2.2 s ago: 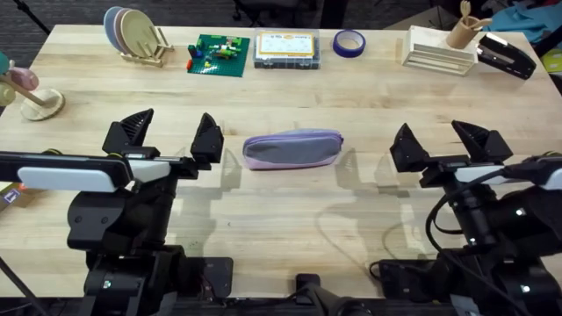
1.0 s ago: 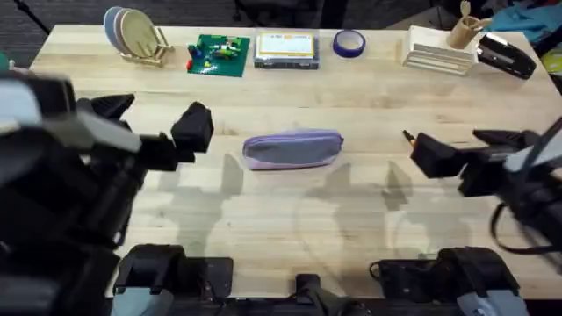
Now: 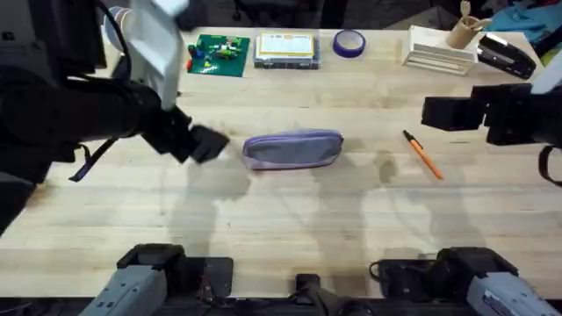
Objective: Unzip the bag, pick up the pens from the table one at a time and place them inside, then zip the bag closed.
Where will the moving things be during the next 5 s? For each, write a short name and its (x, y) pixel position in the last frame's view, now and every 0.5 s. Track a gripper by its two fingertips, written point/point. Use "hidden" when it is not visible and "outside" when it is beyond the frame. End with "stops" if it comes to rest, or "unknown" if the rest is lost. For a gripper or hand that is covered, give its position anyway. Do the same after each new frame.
robot's left gripper: (183, 93)/(220, 127) (230, 114)/(238, 160) (249, 123)/(251, 162) (251, 126)/(253, 163) (259, 130)/(260, 165) (262, 143)/(263, 146) stops
robot's right gripper: (429, 105)/(483, 103) (429, 105)/(484, 102) (429, 105)/(484, 102) (430, 105)/(484, 102) (430, 105)/(484, 102) (429, 105)/(484, 102) (392, 113)/(432, 110) (367, 134)/(388, 122) (379, 137)/(398, 107) (379, 138)/(389, 104) (371, 139)/(375, 110)

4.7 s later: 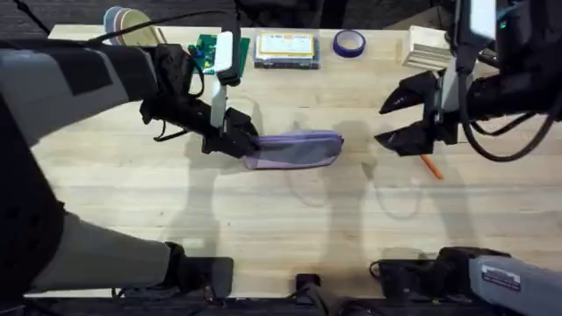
robot's left gripper: (263, 144)/(263, 144) (263, 144)/(263, 144) (263, 144)/(263, 144) (263, 144)/(263, 144) (263, 144)/(263, 144) (263, 145)/(263, 145) (263, 145)/(263, 145) (261, 145)/(261, 145) (258, 146)/(258, 146) (260, 145)/(260, 145) (262, 128)/(264, 162)
robot's right gripper: (375, 134)/(380, 110) (369, 147)/(373, 109) (354, 156)/(354, 122) (341, 155)/(340, 126) (340, 139)/(340, 139) (343, 135)/(343, 135) (307, 129)/(307, 129) (259, 131)/(259, 131) (249, 135)/(249, 133) (283, 135)/(285, 89) (294, 127)/(299, 77)

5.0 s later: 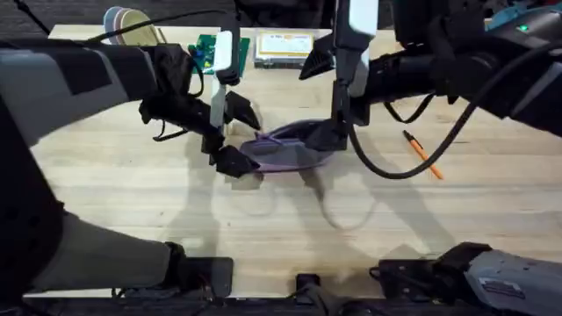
robot's left gripper: (262, 128)/(264, 162) (253, 118)/(257, 155) (226, 89)/(236, 136) (222, 84)/(234, 135) stops
robot's right gripper: (294, 127)/(299, 77) (289, 129)/(292, 85) (292, 112)/(292, 112) (289, 130)/(289, 130) (286, 148)/(286, 147) (284, 167)/(284, 132) (283, 165)/(284, 130) (309, 140)/(315, 93) (394, 100)/(433, 69) (427, 118)/(474, 101) (430, 130)/(476, 116)

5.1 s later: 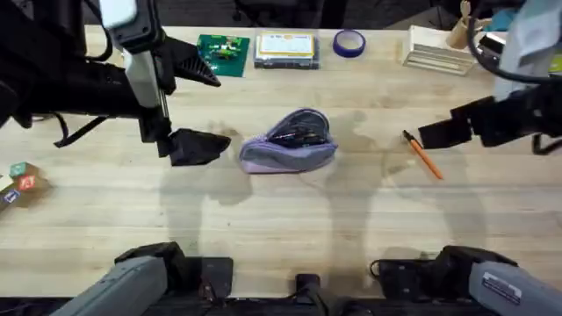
orange pen with black cap: (423, 154) (423, 154) (423, 154) (423, 153) (420, 146) (417, 124) (404, 93) (342, 91) (318, 111) (308, 128) (294, 142)
robot's right gripper: (426, 133)/(471, 119) (405, 140)/(442, 130) (395, 152)/(426, 143) (410, 147)/(421, 144) (414, 145)/(414, 145) (422, 115)/(423, 115) (405, 83)/(405, 83) (342, 85)/(342, 85) (314, 110)/(314, 110) (308, 134)/(308, 134) (284, 145)/(284, 145)

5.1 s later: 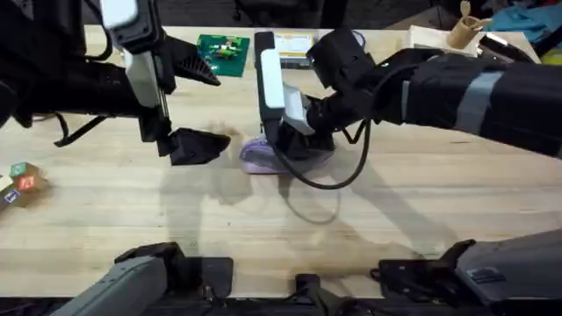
robot's left gripper: (220, 83)/(233, 134) (220, 83)/(233, 134) (215, 86)/(227, 135) (207, 99)/(219, 144) (208, 117)/(215, 154) (216, 120)/(217, 159) (221, 120)/(221, 158) stops
robot's right gripper: (281, 146)/(281, 141) (281, 162)/(277, 122) (277, 155)/(282, 114) (272, 135)/(288, 90) (267, 123)/(296, 91) (263, 114)/(300, 107) (261, 109)/(300, 114) (261, 121)/(299, 131) (258, 131)/(293, 142) (243, 134)/(277, 143) (236, 138)/(267, 147)

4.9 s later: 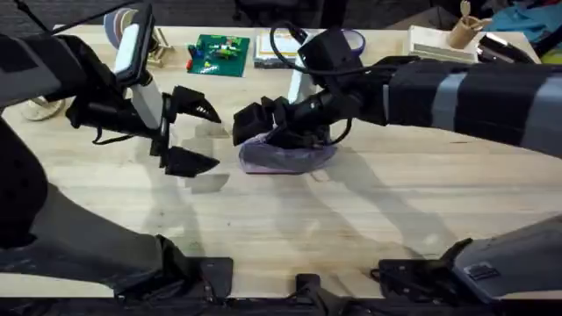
robot's right gripper: (237, 139)/(269, 148) (232, 133)/(261, 143) (238, 121)/(261, 136) (236, 119)/(257, 135) (235, 101)/(256, 113) (237, 113)/(269, 107) (230, 151)/(262, 122) (235, 150)/(268, 121) (230, 146)/(266, 126) (227, 148)/(262, 129) (225, 148)/(256, 131)

